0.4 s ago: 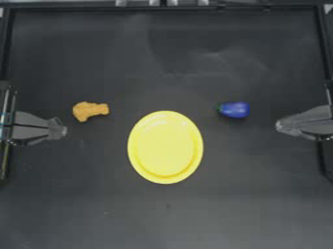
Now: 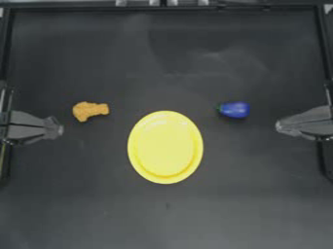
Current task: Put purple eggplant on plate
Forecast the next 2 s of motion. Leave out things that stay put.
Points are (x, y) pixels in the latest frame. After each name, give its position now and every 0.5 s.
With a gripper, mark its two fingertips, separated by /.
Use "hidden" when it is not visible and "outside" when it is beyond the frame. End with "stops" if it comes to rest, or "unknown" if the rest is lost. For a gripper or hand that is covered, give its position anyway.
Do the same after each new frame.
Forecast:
left gripper: (63, 128)/(62, 132) (65, 111)/(60, 151) (66, 112)/(61, 154) (67, 113)/(63, 154) (68, 112)/(65, 152)
right gripper: (277, 124)/(277, 128) (271, 106)/(277, 150) (265, 84)/(264, 121) (253, 70)/(249, 103) (245, 76)/(243, 109)

